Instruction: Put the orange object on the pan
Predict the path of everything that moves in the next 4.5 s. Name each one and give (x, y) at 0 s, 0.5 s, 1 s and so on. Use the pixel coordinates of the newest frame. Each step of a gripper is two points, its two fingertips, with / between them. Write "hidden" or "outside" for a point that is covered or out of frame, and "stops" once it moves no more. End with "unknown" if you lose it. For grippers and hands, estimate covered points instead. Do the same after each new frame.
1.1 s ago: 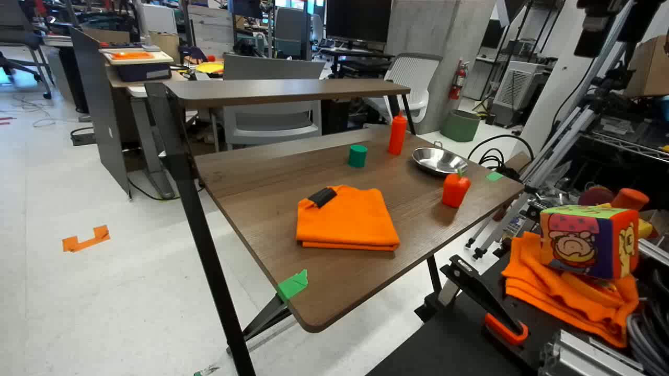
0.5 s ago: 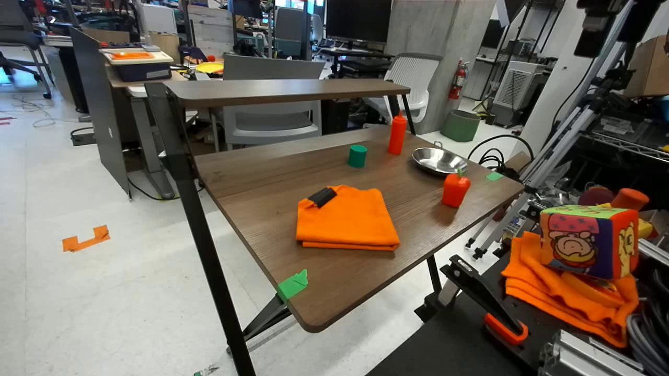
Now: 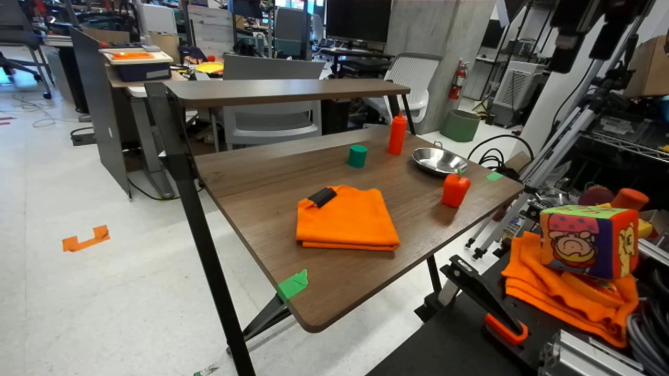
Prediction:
orange toy bell pepper: (456, 189) (456, 189) (456, 189) (456, 189) (459, 189) (466, 182) (464, 156) (461, 141) (447, 150) (440, 157)
gripper: (598, 57)/(561, 70) (520, 111)/(495, 124) (491, 151)/(471, 166) (458, 175)/(443, 191) (448, 193)/(441, 204) (460, 192)/(454, 199) (457, 165)/(449, 170) (460, 144)/(451, 148) (443, 159)/(433, 163) (442, 161)/(429, 167)

